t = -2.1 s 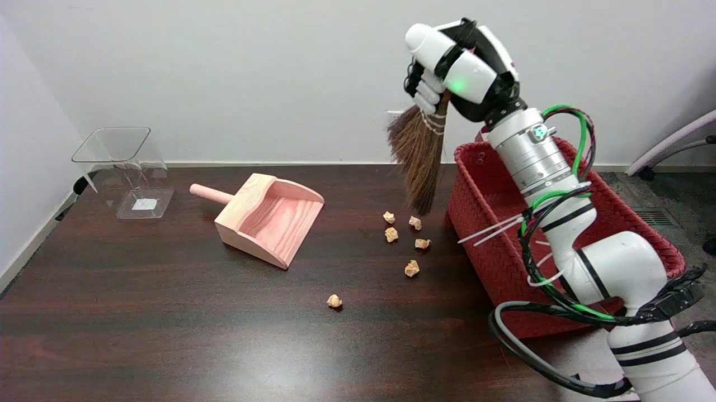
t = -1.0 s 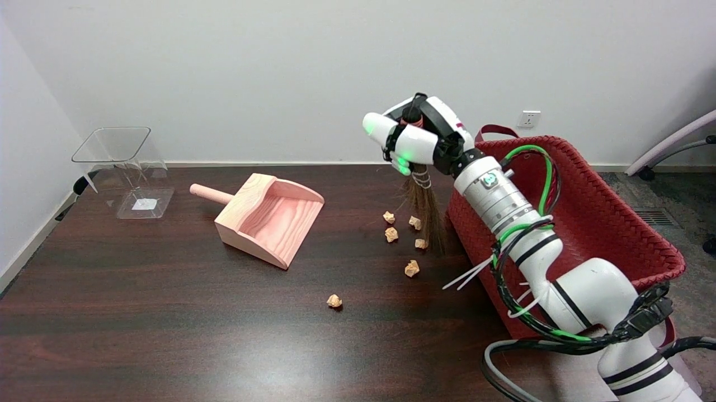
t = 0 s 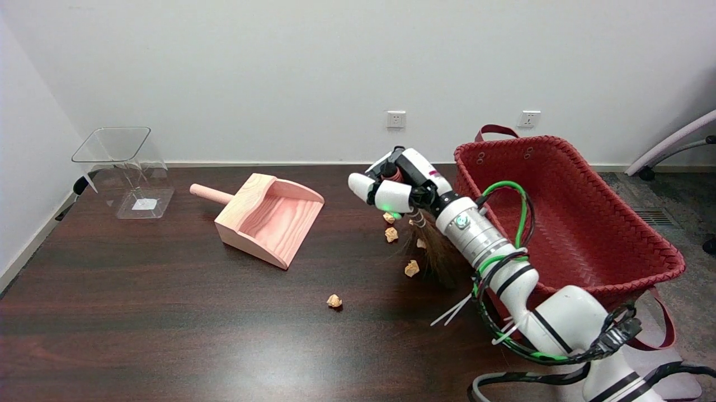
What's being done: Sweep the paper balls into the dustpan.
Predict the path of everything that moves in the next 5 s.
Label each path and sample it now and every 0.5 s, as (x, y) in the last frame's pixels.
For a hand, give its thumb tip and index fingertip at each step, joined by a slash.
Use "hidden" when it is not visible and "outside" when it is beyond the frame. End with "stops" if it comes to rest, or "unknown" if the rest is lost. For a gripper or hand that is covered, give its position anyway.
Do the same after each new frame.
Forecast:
brown straw hand broom: (424, 227) (408, 232) (387, 228) (362, 219) (342, 209) (350, 193) (382, 191) (409, 202) (395, 208) (375, 212) (360, 205)
crumpled paper ball: (388, 217) (388, 217) hidden hidden hidden hidden hidden (388, 217) hidden hidden (345, 216)
crumpled paper ball: (415, 222) hidden hidden hidden (396, 212) hidden hidden (396, 212) hidden hidden hidden
crumpled paper ball: (390, 233) (390, 233) (385, 233) hidden hidden (373, 230) (373, 230) (373, 230) (371, 230) (368, 231) (358, 227)
crumpled paper ball: (422, 243) hidden hidden hidden hidden (371, 239) (371, 239) (371, 239) (371, 239) (370, 240) (361, 240)
crumpled paper ball: (412, 268) (410, 268) (402, 269) (377, 273) (361, 275) stops
white five-fingered robot hand: (352, 181)/(381, 195) (337, 188)/(365, 201) (314, 176)/(345, 190) (286, 166)/(317, 178) (265, 150)/(296, 162) (272, 131)/(301, 145) (306, 130)/(334, 145) (339, 146)/(366, 160) (329, 154)/(354, 169) (312, 158)/(336, 174) (304, 145)/(326, 166)

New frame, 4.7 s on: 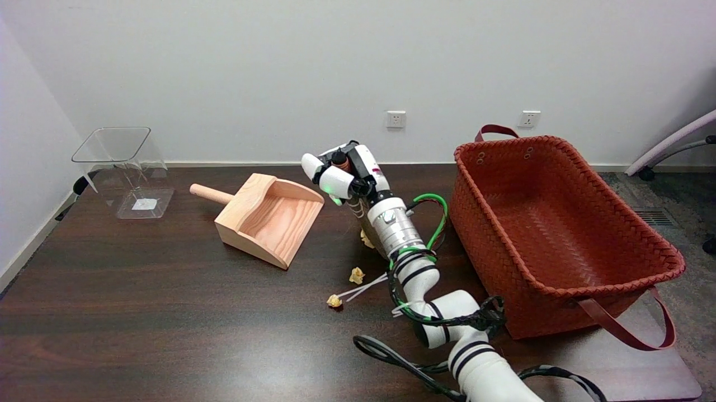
brown straw hand broom: (367, 213) (356, 200) (342, 192) (341, 172) (359, 154) (366, 168) (387, 184) (408, 188) (415, 192) (413, 210) (395, 227)
crumpled paper ball: hidden (343, 216) (326, 220) stops
crumpled paper ball: (367, 231) (351, 225) (323, 229) (311, 235) stops
crumpled paper ball: (369, 240) (355, 240) (326, 239) (307, 243) stops
white five-fingered robot hand: (305, 160)/(329, 176) (304, 136)/(325, 160) (316, 115)/(329, 143) (337, 85)/(340, 119) (352, 70)/(356, 107) (348, 93)/(357, 125) (349, 111)/(365, 138) (356, 115)/(376, 142) (358, 116)/(380, 143) (354, 133)/(376, 161) (334, 150)/(357, 178)

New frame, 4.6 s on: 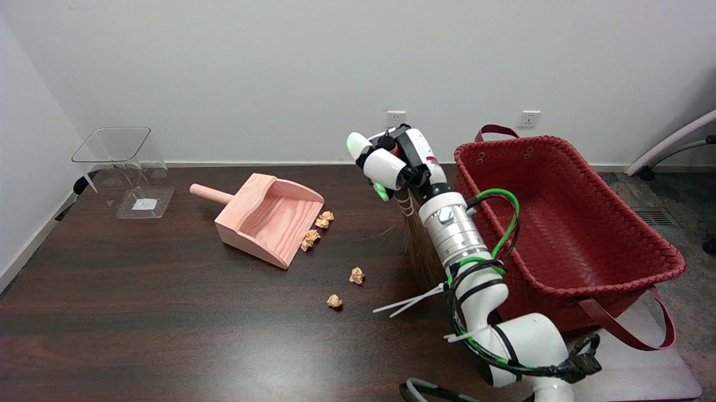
brown straw hand broom: (413, 214) (391, 230) (369, 246) (352, 249) (341, 243) (340, 228) (337, 214) (330, 213) (318, 214) (299, 202) (293, 183)
crumpled paper ball: (321, 222) (321, 222) (321, 222) hidden hidden hidden (321, 222) (321, 222) hidden (292, 224) (292, 225)
white five-fingered robot hand: (352, 137)/(375, 165) (329, 154)/(352, 181) (306, 170)/(330, 197) (284, 174)/(309, 198) (266, 167)/(293, 189) (266, 150)/(291, 175) (265, 135)/(289, 162) (262, 141)/(285, 164) (256, 141)/(277, 166) (243, 125)/(264, 153) (243, 101)/(263, 133)

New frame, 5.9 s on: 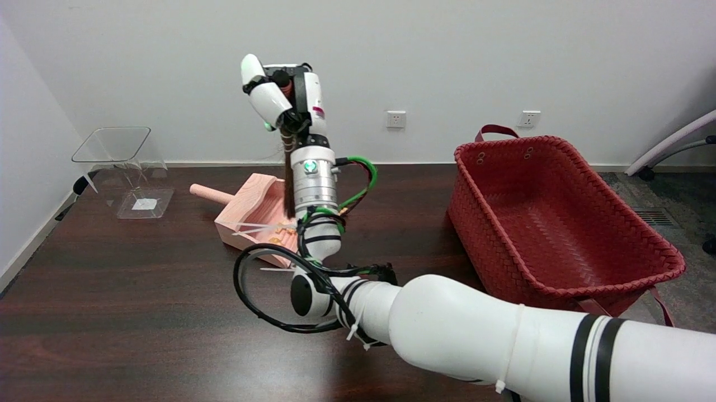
brown straw hand broom: (289, 147) (323, 153) (349, 170) (363, 189) (340, 200) (306, 207) (276, 201) (294, 181) (312, 161) (335, 151) (365, 158)
crumpled paper ball: (293, 228) (293, 228) (293, 228) (293, 228) (293, 228) (288, 228) (266, 230) (260, 230) (254, 229) stops
crumpled paper ball: (281, 227) (281, 227) (281, 227) (281, 227) (281, 227) (277, 228) (262, 231) (256, 229) (250, 228) stops
crumpled paper ball: (275, 242) (275, 242) (275, 242) (275, 242) (275, 242) (273, 241) (261, 238) (257, 236) (254, 235) stops
white five-fingered robot hand: (248, 58)/(266, 96) (282, 69)/(299, 103) (304, 91)/(322, 120) (311, 117)/(331, 143) (285, 131)/(306, 155) (252, 134)/(273, 161) (233, 114)/(251, 147) (257, 94)/(273, 129) (282, 75)/(294, 111) (311, 64)/(322, 103) (346, 67)/(358, 110)

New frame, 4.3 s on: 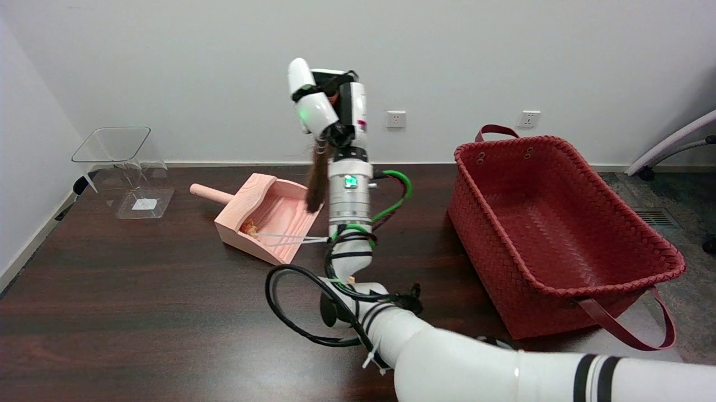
brown straw hand broom: (323, 148) (353, 155) (382, 162) (381, 177) (373, 194) (359, 228) (345, 263) (339, 291) (335, 297) (331, 285) (337, 271)
white five-fingered robot hand: (296, 63)/(308, 100) (332, 66)/(344, 108) (368, 69)/(380, 115) (389, 70)/(403, 115) (407, 70)/(423, 113) (393, 104)/(411, 144) (375, 139)/(394, 176) (361, 170)/(383, 204) (355, 181)/(376, 213) (352, 174)/(372, 205) (353, 165)/(374, 195)

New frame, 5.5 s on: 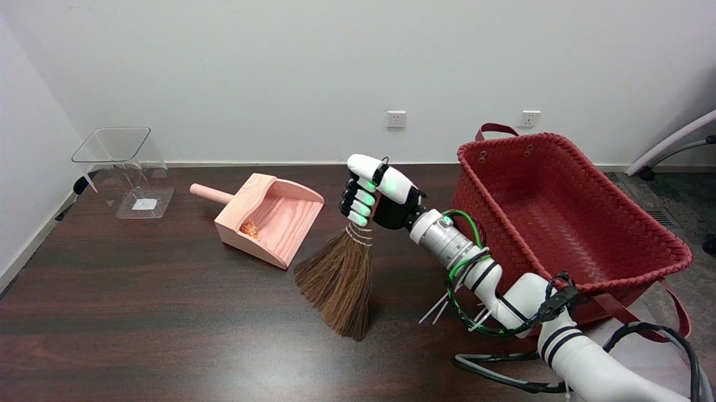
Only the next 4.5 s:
brown straw hand broom: (345, 260) (352, 247) (359, 234) (363, 223) (370, 211) (397, 200) (435, 191) (424, 216) (404, 233) (386, 241)
white five-fingered robot hand: (351, 161)/(374, 189) (352, 151)/(375, 179) (352, 140)/(376, 168) (357, 131)/(380, 159) (376, 114)/(398, 146) (406, 99)/(427, 133) (439, 88)/(458, 123) (408, 117)/(429, 148) (368, 140)/(391, 169) (332, 154)/(355, 183)

